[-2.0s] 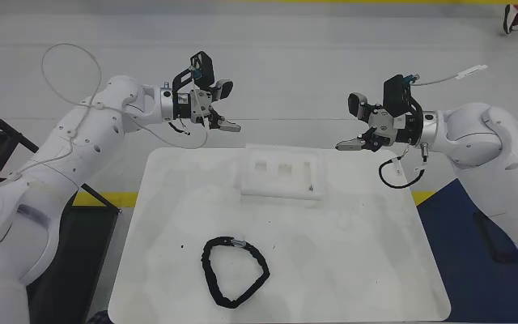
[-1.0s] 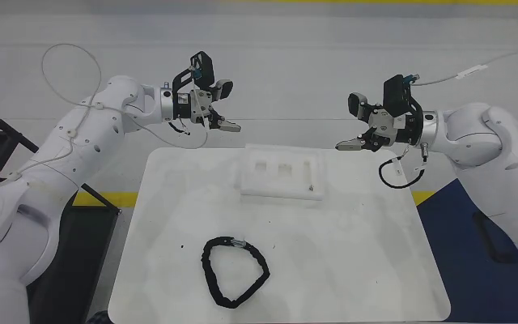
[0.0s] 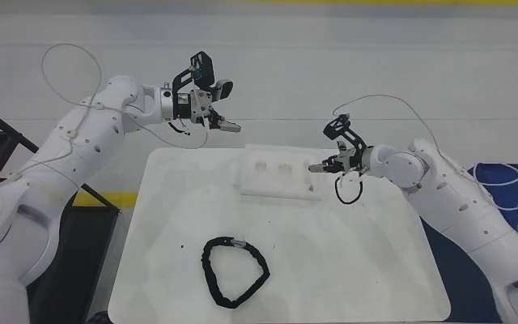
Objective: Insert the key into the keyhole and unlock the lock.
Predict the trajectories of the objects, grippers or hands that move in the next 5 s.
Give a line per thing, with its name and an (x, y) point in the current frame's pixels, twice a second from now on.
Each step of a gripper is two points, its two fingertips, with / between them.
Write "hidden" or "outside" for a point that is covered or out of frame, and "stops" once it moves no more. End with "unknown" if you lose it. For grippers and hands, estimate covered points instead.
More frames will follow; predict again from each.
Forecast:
small metal key: (311, 188) (311, 188) (311, 188) (311, 188) hidden hidden hidden hidden hidden hidden (303, 180)
robot's right gripper: (308, 170)/(336, 150) (298, 176)/(328, 169) (294, 177)/(324, 171) (294, 180)/(327, 175) (290, 188)/(326, 183) (294, 189)/(319, 187) (301, 189)/(317, 187) (303, 189)/(313, 189) (310, 189)/(310, 189) (310, 184)/(311, 184) (302, 179)/(303, 179)

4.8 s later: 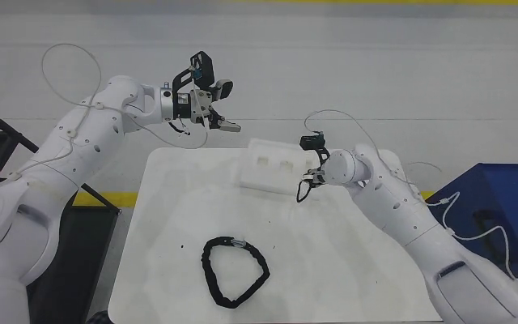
small metal key: (306, 180) (299, 179) (310, 174) (327, 168) stops
robot's left gripper: (231, 86)/(240, 131) (231, 86)/(240, 131) (231, 86)/(240, 131) (231, 86)/(240, 131) (231, 86)/(240, 131) (231, 112)/(238, 155) (244, 158)/(242, 202) (247, 193)/(238, 237) (247, 194)/(237, 238) (247, 194)/(237, 238) (243, 195)/(237, 239)
robot's right gripper: (306, 181)/(306, 181) (299, 179)/(299, 179) (311, 176)/(311, 176) (335, 166)/(335, 167) stops

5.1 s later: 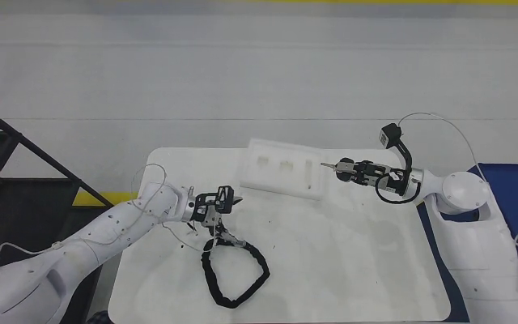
small metal key: (331, 166) (331, 166) (331, 166) (331, 166) (331, 166) (331, 166) (327, 175) (323, 185) (322, 188) (322, 187) (321, 192)
black sleeved chain lock: (235, 271) (235, 271) (235, 271) (235, 271) (235, 271) (237, 270) (247, 252) (258, 225) (267, 221) (270, 214) (278, 211)
robot's left gripper: (241, 199)/(236, 243) (237, 214)/(232, 261) (241, 216)/(231, 261) (242, 229)/(236, 254) (240, 238)/(236, 251) (245, 238)/(244, 241) (257, 228)/(257, 231) (267, 207)/(266, 211) (282, 197)/(282, 200) (285, 194)/(285, 197) (292, 199)/(291, 203)
robot's right gripper: (335, 166)/(335, 167) (335, 166)/(335, 167) (335, 166)/(335, 167) (335, 166)/(335, 167) (335, 166)/(335, 167) (335, 166)/(335, 167) (334, 167)/(334, 167) (329, 187)/(329, 187) (327, 189)/(327, 189) (327, 188)/(327, 188) (323, 191)/(323, 191)

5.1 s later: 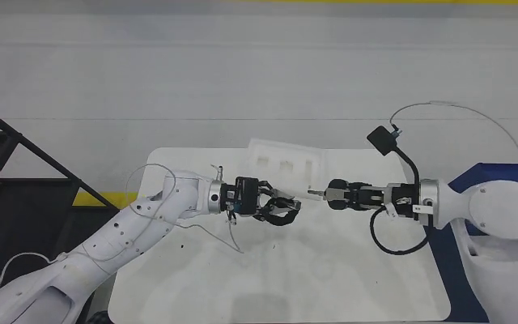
small metal key: (321, 193) (318, 202) (318, 200) (318, 200) (318, 200) (317, 201) (314, 201) (309, 201) stops
black sleeved chain lock: (280, 211) (286, 213) (289, 212) (291, 212) (291, 213) (292, 213) (293, 214) (294, 215) (288, 217) (283, 219) (280, 217)
robot's left gripper: (295, 201)/(295, 204) (299, 193)/(299, 197) (304, 191)/(305, 195) (305, 193)/(305, 197) (306, 195)/(306, 198) (306, 195)/(306, 199) (307, 196)/(307, 199) (308, 197)/(308, 201) (306, 204)/(305, 208) (295, 201)/(295, 205) (287, 193)/(287, 197)
robot's right gripper: (323, 194)/(324, 194) (320, 202)/(321, 202) (320, 199)/(321, 199) (321, 199)/(321, 199) (320, 201)/(320, 201) (319, 201)/(320, 201) (318, 202)/(318, 202) (307, 201)/(317, 200) (301, 228)/(331, 190) stops

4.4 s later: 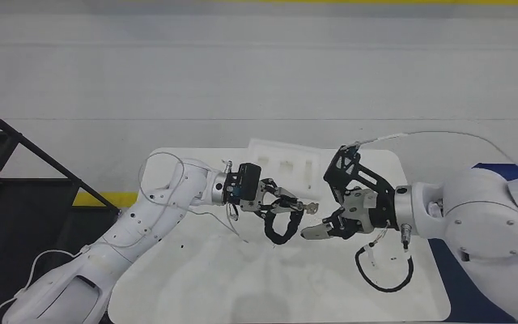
small metal key: (308, 207) (307, 204) (306, 200) (308, 201) (307, 200) (308, 202) (307, 203) (305, 205) (300, 208) (289, 213) (277, 218)
black sleeved chain lock: (283, 220) (281, 217) (278, 215) (279, 215) (278, 215) (280, 218) (280, 222) (280, 225) (278, 228) (273, 229) (268, 231)
robot's left gripper: (298, 202)/(298, 206) (286, 192)/(286, 196) (291, 195)/(290, 198) (295, 198)/(295, 202) (295, 198)/(294, 201) (297, 201)/(296, 205) (298, 203)/(297, 206) (298, 204)/(297, 207) (279, 203)/(279, 206) (264, 211)/(264, 215) (264, 185)/(261, 226)
robot's right gripper: (303, 238)/(326, 190) (303, 226)/(325, 185) (318, 228)/(332, 168) (320, 238)/(322, 173) (311, 222)/(311, 191) (308, 208)/(309, 199) (303, 205)/(303, 205) (308, 203)/(308, 202) (307, 228)/(323, 183) (305, 231)/(322, 176) (310, 221)/(325, 168)

